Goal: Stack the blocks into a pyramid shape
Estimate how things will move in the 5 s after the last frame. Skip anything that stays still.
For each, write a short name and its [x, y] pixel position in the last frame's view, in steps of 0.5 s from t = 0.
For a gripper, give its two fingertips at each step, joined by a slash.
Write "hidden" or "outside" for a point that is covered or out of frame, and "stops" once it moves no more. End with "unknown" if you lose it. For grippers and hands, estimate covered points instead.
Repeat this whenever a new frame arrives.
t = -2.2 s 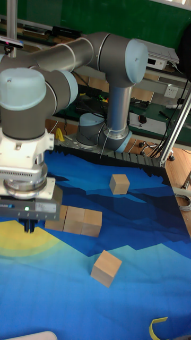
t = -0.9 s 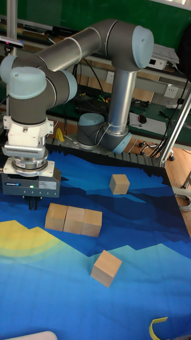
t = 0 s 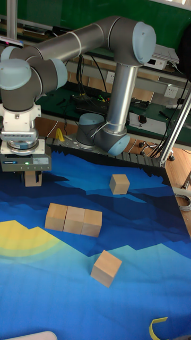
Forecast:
wooden cube: [33, 177] [33, 177] [33, 177] [33, 177] [33, 177] [34, 177] [34, 177] [35, 176] [37, 174] [40, 174] [46, 179]
robot gripper: [23, 183]/[37, 182] [22, 180]/[42, 179] [21, 178]/[47, 176] [21, 177]/[48, 175] [21, 175]/[48, 174] [23, 175]/[46, 174] [24, 176]/[44, 175] [26, 174]/[45, 174] [27, 172]/[47, 173] [30, 172]/[50, 173] [36, 175]/[57, 176]

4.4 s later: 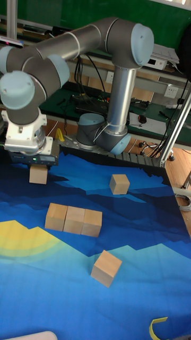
wooden cube: [39, 173] [45, 178] [51, 183] [46, 187] [31, 191] [26, 193] [44, 195] [59, 197] [61, 198] [64, 200] [66, 203]
robot gripper: [29, 171]/[49, 172] [35, 175]/[56, 176] [40, 178]/[62, 179] [34, 182]/[57, 183] [21, 185]/[44, 187] [17, 187]/[39, 190] [34, 190]/[58, 193] [49, 192]/[73, 195] [51, 194]/[75, 196] [54, 196]/[76, 198] [55, 199]/[78, 201]

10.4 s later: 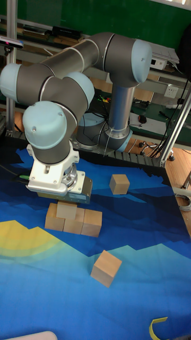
robot gripper: [57, 202]/[78, 203] [57, 202]/[79, 203] [58, 202]/[80, 203] [58, 202]/[80, 203] [58, 202]/[80, 203] [57, 202]/[79, 203] [57, 202]/[79, 203] [57, 203]/[79, 204] [57, 204]/[80, 205] [56, 203]/[80, 204] [54, 198]/[79, 199]

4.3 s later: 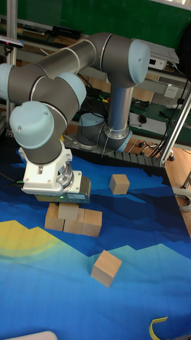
robot gripper: [57, 205]/[81, 206] [55, 200]/[79, 201] [53, 195]/[78, 196] [52, 191]/[76, 192] [53, 188]/[66, 189] [55, 186]/[57, 186] [62, 186]/[65, 187] [69, 186]/[73, 187] [62, 184]/[67, 185] [85, 185]/[89, 185] [111, 186]/[115, 187]

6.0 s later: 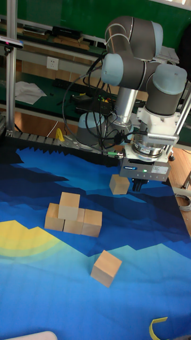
robot gripper: [134, 191]/[138, 191] [129, 186]/[133, 186] [123, 181]/[127, 181] [122, 178]/[125, 178] [121, 175]/[125, 175] [120, 172]/[124, 172] [119, 170]/[123, 170] [118, 171]/[126, 171] [116, 178]/[131, 178] [114, 183]/[136, 184] [110, 186]/[136, 187]

